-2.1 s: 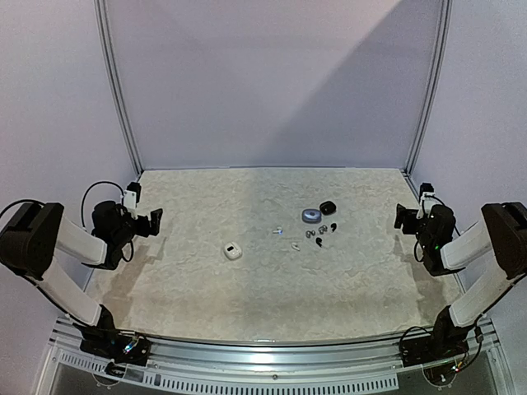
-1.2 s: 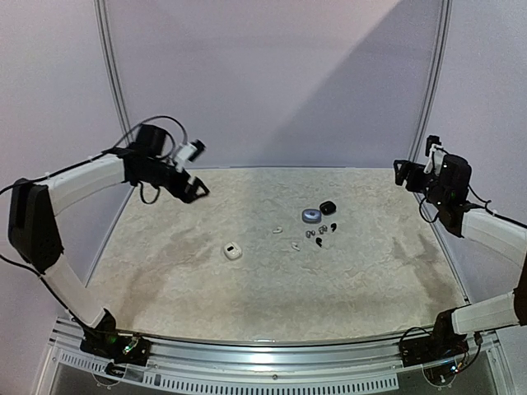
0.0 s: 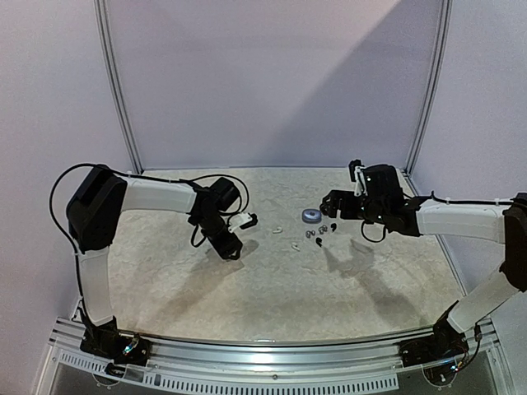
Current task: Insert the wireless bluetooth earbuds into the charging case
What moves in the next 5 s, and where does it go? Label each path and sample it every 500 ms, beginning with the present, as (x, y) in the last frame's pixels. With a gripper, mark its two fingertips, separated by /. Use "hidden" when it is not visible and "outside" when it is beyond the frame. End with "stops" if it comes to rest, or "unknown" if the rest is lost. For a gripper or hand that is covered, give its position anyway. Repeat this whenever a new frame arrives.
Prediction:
white charging case: (233, 251) (226, 235) (242, 211) (258, 187) (270, 174) (273, 181) (263, 193) (260, 196) (261, 197) (262, 200) (260, 182)
robot's left gripper: (227, 245)/(238, 258) (221, 230)/(229, 242) (208, 163)/(216, 185) (258, 163)/(267, 185) (260, 157)/(270, 178) (240, 170)/(246, 202) (251, 191)/(250, 216) (254, 195)/(254, 215) (256, 198)/(256, 213) (257, 201)/(257, 209) (254, 181)/(256, 186)
robot's right gripper: (324, 200)/(351, 202) (316, 177)/(343, 180) (302, 154)/(321, 156) (270, 165)/(282, 163) (263, 171)/(266, 171) (276, 189)/(278, 184) (265, 205)/(265, 196) (264, 204)/(264, 196) (265, 206)/(265, 198) (265, 210)/(265, 201) (274, 197)/(275, 169)

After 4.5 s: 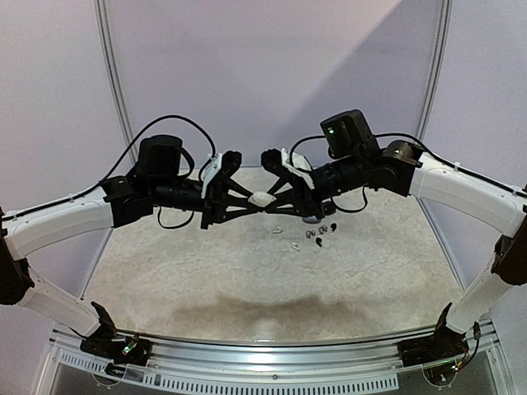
white charging case: (262, 200) (260, 181) (260, 170) (260, 173) (262, 179) (263, 181) (264, 183) (264, 184) (263, 187) (264, 191) (263, 193)
robot's left gripper: (257, 200)/(257, 208) (254, 179)/(255, 184) (252, 171)/(253, 176) (252, 173)/(254, 189) (255, 184)/(256, 195) (258, 188)/(258, 194) (260, 188)/(261, 195) (260, 190)/(261, 198) (258, 192)/(260, 200) (259, 198)/(260, 206) (257, 200)/(259, 207)
robot's right gripper: (265, 211)/(265, 199) (274, 193)/(275, 167) (265, 180)/(265, 174) (266, 182)/(266, 177) (269, 189)/(269, 183) (269, 191)/(269, 184) (266, 189)/(267, 168) (266, 189)/(268, 172) (265, 189)/(268, 175) (264, 180)/(268, 167) (263, 180)/(268, 167)

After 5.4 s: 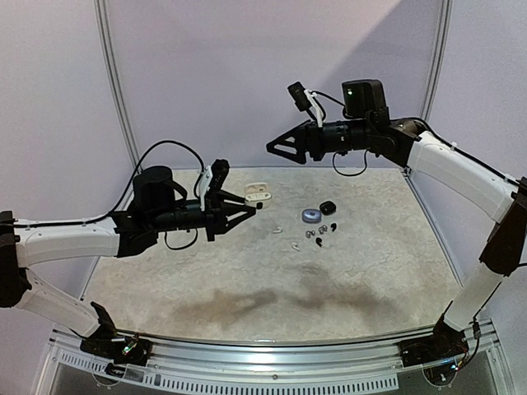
white charging case: (258, 196) (239, 195) (233, 194) (232, 193) (233, 193) (234, 193) (235, 193) (235, 189) (234, 178) stops
white earbud: (278, 230) (278, 230) (278, 230) (278, 230) hidden (282, 234) (282, 235) hidden hidden hidden (257, 149)
robot's left gripper: (252, 204)/(254, 210) (234, 205)/(238, 209) (228, 202)/(232, 207) (227, 201)/(232, 205) (228, 201)/(232, 206) (228, 202)/(233, 207) (229, 202)/(233, 207) (230, 203)/(234, 208) (229, 190)/(234, 196) (230, 179)/(236, 185) (231, 185)/(238, 191)
robot's right gripper: (269, 148)/(279, 141) (278, 190)/(295, 189) (268, 217)/(283, 213) (271, 228)/(286, 222) (279, 231)/(293, 225) (276, 231)/(290, 224) (275, 232)/(284, 226) (279, 230)/(282, 228) (280, 213)/(284, 211) (265, 132)/(268, 129) (254, 153)/(256, 147)

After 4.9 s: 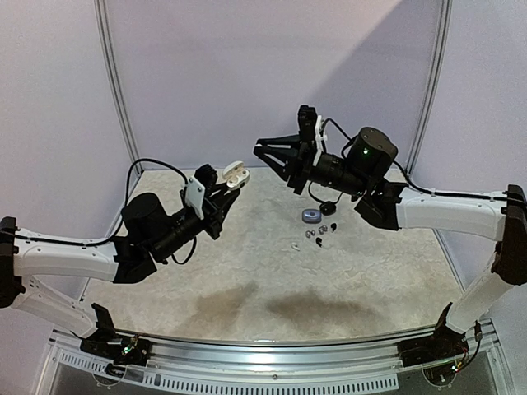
white charging case: (236, 175) (241, 182) (243, 184) (242, 184) stops
white earbud: (259, 146) (252, 159) (249, 169) (248, 173) (247, 175) (246, 176) (245, 176) (245, 177) (244, 177) stops
robot's left gripper: (231, 185)/(238, 190) (238, 192)/(244, 198) (240, 193)/(246, 199) (240, 193)/(245, 199) (239, 194)/(245, 199) (239, 195)/(245, 201) stops
robot's right gripper: (255, 149)/(258, 144) (249, 161)/(252, 155) (246, 172)/(248, 166) (246, 178)/(247, 171) (245, 180)/(247, 171) stops

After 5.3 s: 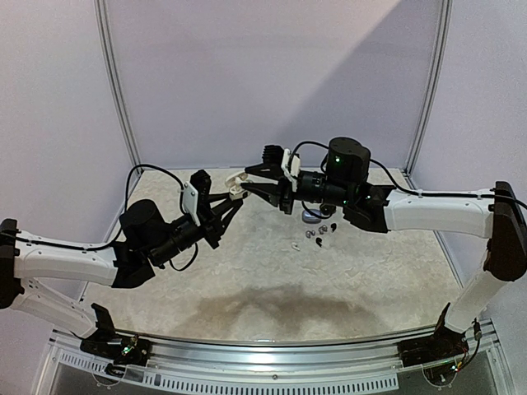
white charging case: (239, 185) (239, 185) (239, 186) (239, 187) (239, 190) (240, 193) stops
robot's right gripper: (243, 185)/(247, 171) (242, 189)/(246, 174) (241, 186)/(245, 171) (236, 153)/(248, 139) (237, 171)/(252, 157) (237, 181)/(247, 171) (235, 185)/(244, 176) (237, 191)/(245, 182) (237, 194)/(244, 187) (239, 190)/(243, 186) (249, 181)/(251, 178)

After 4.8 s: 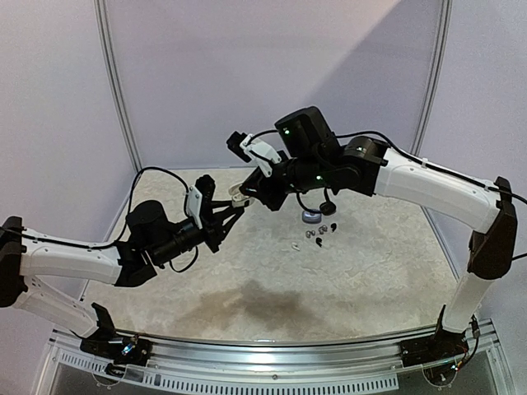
white charging case: (242, 195) (244, 196) (245, 200) (230, 193) (180, 188) (155, 197) (146, 201) (140, 201) stops
white earbud: hidden (235, 240) (215, 336) (206, 362) (204, 366) (204, 366) (204, 366) (204, 366) hidden hidden hidden
robot's left gripper: (236, 203)/(242, 208) (240, 205)/(244, 211) (242, 209)/(246, 214) (226, 202)/(231, 206) (176, 197)/(182, 199) (153, 208)/(159, 210) (144, 212)/(150, 214) (138, 211)/(144, 214) stops
robot's right gripper: (243, 189)/(246, 185) (258, 174)/(258, 174) (271, 167)/(271, 167) (277, 183)/(278, 182) (218, 272)/(229, 253) (203, 341)/(209, 320) (191, 357)/(194, 335) (194, 361)/(195, 334) (202, 370)/(202, 352) (205, 371)/(205, 353) (211, 367)/(200, 349)

